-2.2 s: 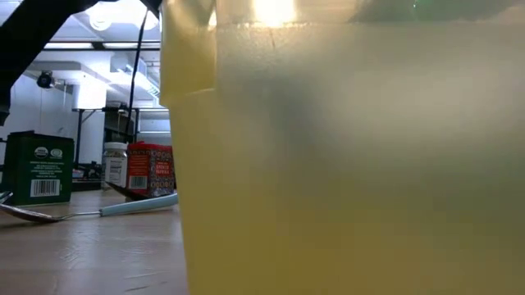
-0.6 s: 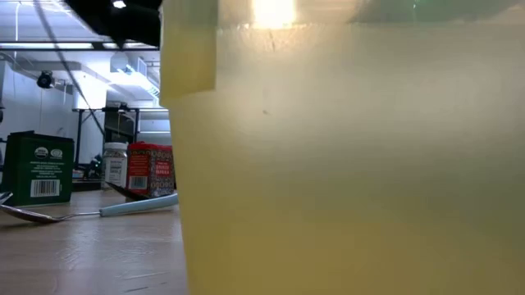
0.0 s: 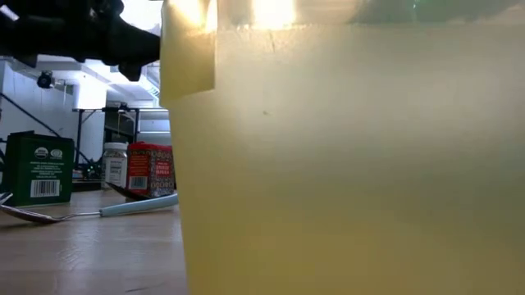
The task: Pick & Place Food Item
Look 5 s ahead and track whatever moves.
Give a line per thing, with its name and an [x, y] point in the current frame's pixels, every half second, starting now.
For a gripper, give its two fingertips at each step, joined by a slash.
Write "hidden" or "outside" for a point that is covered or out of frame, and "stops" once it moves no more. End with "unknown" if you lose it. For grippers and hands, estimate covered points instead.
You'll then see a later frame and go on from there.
robot's left gripper: [169, 52]/[165, 45] [163, 50]/[159, 44] [163, 50]/[159, 44] [161, 69]/[156, 64] [147, 107]/[141, 105] [136, 125]/[129, 123] stops
robot's right gripper: [326, 49]/[332, 61] [326, 49]/[332, 61] [326, 49]/[332, 61] [326, 49]/[332, 61] [325, 44]/[332, 59] [329, 70]/[334, 90] [336, 120]/[345, 138] [339, 155]/[349, 163] [333, 177]/[343, 181] [335, 198]/[345, 199] [334, 200]/[342, 200]

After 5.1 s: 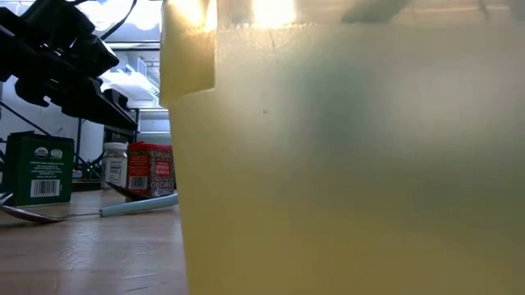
robot's right gripper: [333, 200]/[340, 200] [337, 200]/[337, 200] [349, 200]/[349, 200] [360, 200]/[360, 199] [359, 200]/[359, 200] [357, 200]/[358, 199] [354, 194]/[361, 192] [330, 172]/[342, 171] [318, 164]/[341, 160] [306, 175]/[335, 171] [306, 192]/[339, 189]

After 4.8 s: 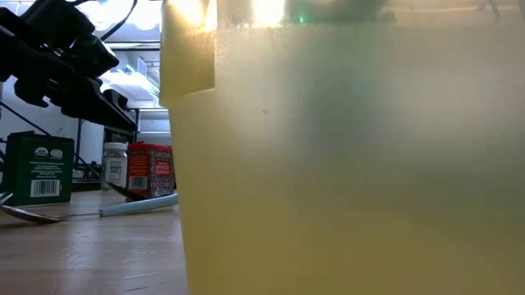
robot's right gripper: [306, 180]/[337, 176] [313, 202]/[346, 199] [317, 205]/[349, 201] [322, 206]/[348, 202] [327, 205]/[342, 202] [326, 200]/[334, 199] [326, 200]/[333, 198] [320, 160]/[325, 160] [366, 109]/[370, 112] [461, 79]/[461, 83] outside

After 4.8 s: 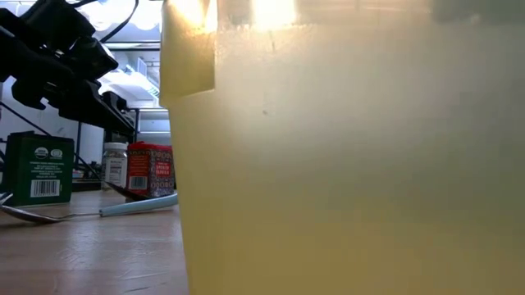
robot's right gripper: [511, 100]/[508, 103] outside/[523, 156] [512, 161]/[507, 158] [501, 156]/[496, 153] [469, 130]/[466, 133] [369, 24]/[362, 42] [345, 46]/[342, 60] [368, 55]/[364, 69] [373, 50]/[369, 65] stops

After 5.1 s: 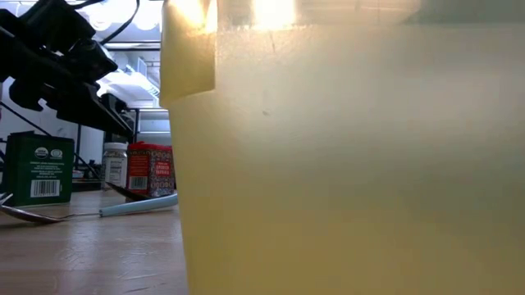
robot's left gripper: [129, 134]/[122, 132] [143, 112]/[141, 103] [134, 91]/[131, 80] [114, 77]/[117, 66] [72, 83]/[85, 72] outside/[30, 68] outside outside outside outside outside

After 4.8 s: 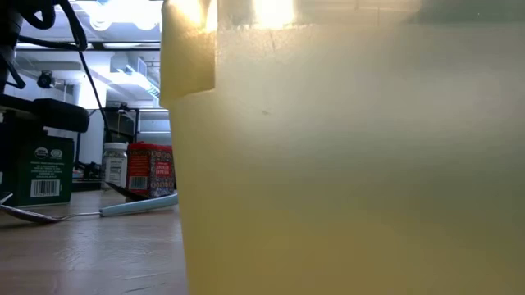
colorful snack bag: hidden hidden hidden hidden [36, 181] [70, 181] [126, 180] [171, 174] hidden hidden hidden
green black pepper tin: [38, 169] [38, 169] [38, 169] [56, 169] [74, 169] hidden hidden [139, 172] [146, 172] stops
red paprika tin: [151, 170] [151, 170] [151, 170] [151, 170] [151, 170] hidden hidden hidden [167, 170] stops
robot's left gripper: outside outside outside outside [38, 189]/[39, 189] [111, 167]/[112, 167] [175, 156]/[176, 156] [223, 138]/[223, 138] [252, 122]/[252, 122] [284, 108]/[284, 107] [335, 111]/[335, 111]

